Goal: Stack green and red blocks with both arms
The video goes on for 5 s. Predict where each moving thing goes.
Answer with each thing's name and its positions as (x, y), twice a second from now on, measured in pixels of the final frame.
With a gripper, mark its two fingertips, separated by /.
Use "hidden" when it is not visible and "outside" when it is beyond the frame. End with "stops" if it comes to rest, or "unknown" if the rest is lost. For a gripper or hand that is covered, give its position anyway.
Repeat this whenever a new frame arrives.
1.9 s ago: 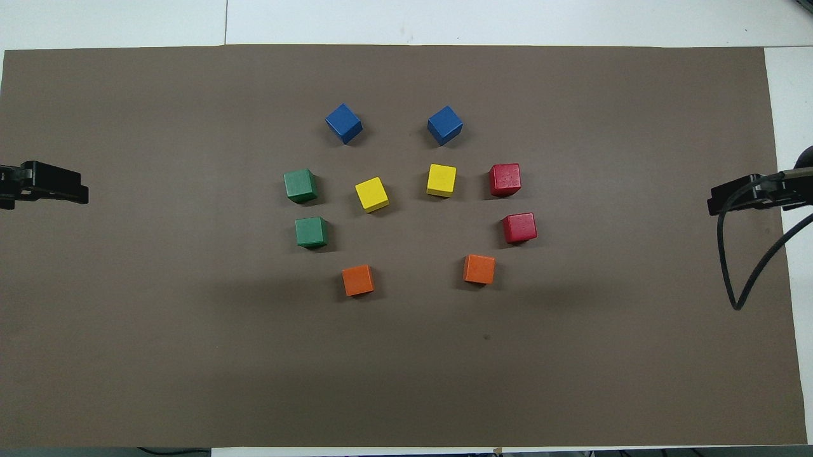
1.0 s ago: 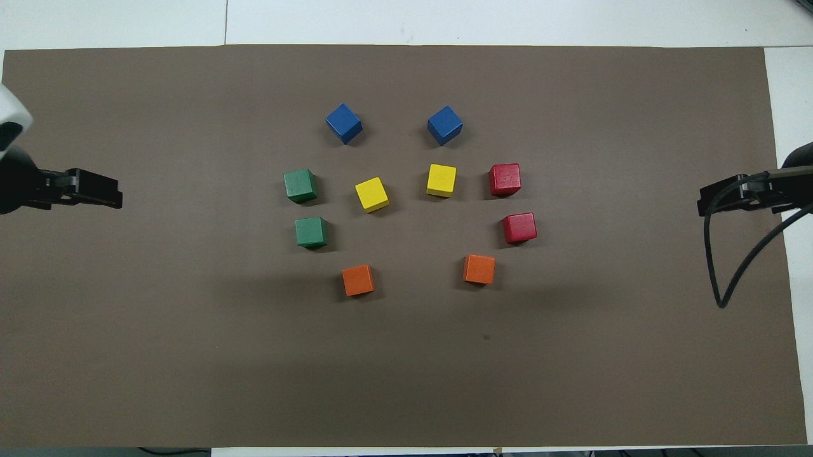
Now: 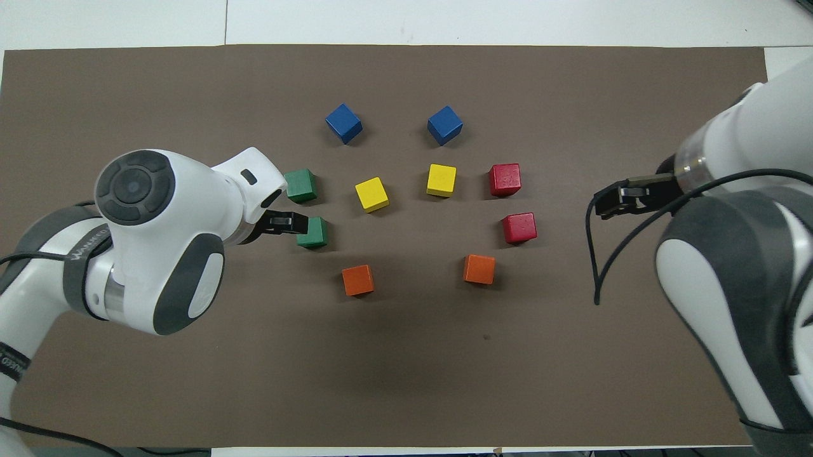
green block: (310, 232) (310, 232) (310, 232) (313, 233) (311, 232) (223, 226) (118, 229) (102, 241) (109, 248) stops
red block: (520, 227) (520, 227) (520, 227) (520, 227) (520, 227) (520, 227) (520, 227) (520, 228) (552, 210) (621, 187) (655, 182)
robot's left gripper: (305, 224)/(256, 222) (319, 221)/(273, 223) (335, 226)/(291, 229) (332, 227)/(294, 230) (325, 228)/(300, 230) (248, 207)/(220, 213) (124, 225)/(95, 227) (110, 242)/(83, 244) (121, 245)/(95, 247) stops
robot's right gripper: (632, 198)/(572, 201) (584, 187)/(530, 190) (572, 191)/(520, 195) (548, 200)/(499, 205) (542, 210)/(496, 214) (545, 212)/(499, 216) (544, 216)/(499, 220) (540, 219)/(499, 222) (555, 213)/(528, 215) (664, 171)/(635, 176) (672, 171)/(645, 176)

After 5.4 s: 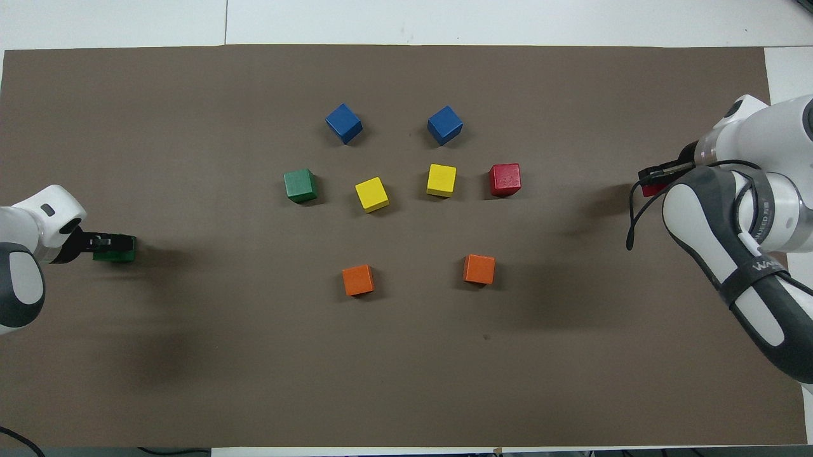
green block: (301, 185) (301, 185) (301, 185) (301, 185) (301, 185) (300, 187) (299, 187) (276, 182) (185, 179) (103, 202) (83, 229)
robot's left gripper: (126, 243)/(90, 243) (105, 205)/(54, 201) (204, 166)/(152, 168) (285, 164)/(237, 167) (311, 163)/(267, 166) (314, 173)/(272, 178) (309, 176)/(285, 180) (293, 167)/(268, 171) (198, 166)/(169, 169) (93, 200)/(64, 198) (102, 224)/(75, 222)
robot's right gripper: (671, 174)/(644, 179) (664, 184)/(639, 188) (662, 187)/(637, 191) (660, 186)/(634, 190) (656, 187)/(631, 190) (673, 180)/(630, 186) (729, 167)/(673, 175) (627, 183)/(565, 185) (591, 158)/(536, 159) (548, 154)/(499, 155) (539, 162)/(493, 163)

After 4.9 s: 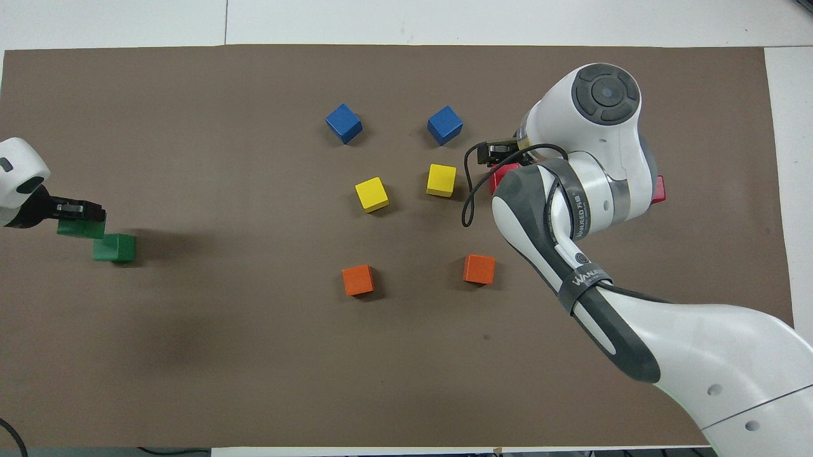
green block: (81, 225) (88, 239) stops
red block: (506, 179) (506, 179) (506, 179) (506, 179) (506, 179) (506, 179) (546, 173) (637, 166) (677, 171) (665, 181) (660, 183)
robot's left gripper: (102, 220)/(74, 218) (105, 230)/(77, 228) (106, 233)/(79, 231) (110, 235)/(74, 232) (107, 229)/(59, 225) (60, 191)/(4, 185) (62, 168)/outside (43, 184)/outside (42, 194)/outside (40, 203)/outside (40, 203)/outside
robot's right gripper: (539, 160)/(492, 161) (539, 167)/(493, 170) (537, 169)/(491, 172) (533, 170)/(488, 172) (529, 168)/(485, 171) (520, 175)/(491, 176) (535, 172)/(508, 173) (677, 154)/(646, 157) (691, 164)/(662, 166) (678, 173)/(649, 174) (671, 174)/(643, 175)

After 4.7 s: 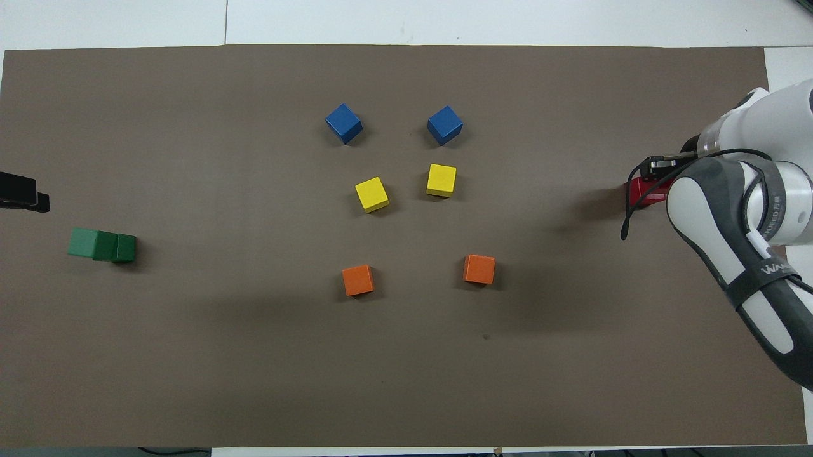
robot's right gripper: (674, 174)/(646, 175) (669, 177)/(641, 178) (669, 179)/(642, 180) (670, 181)/(643, 182) (666, 183)/(639, 184) (667, 180)/(640, 181) (667, 180)/(640, 181) (677, 181)/(632, 182) (681, 181)/(633, 183) (715, 177)/(656, 184) (737, 197)/(674, 204)

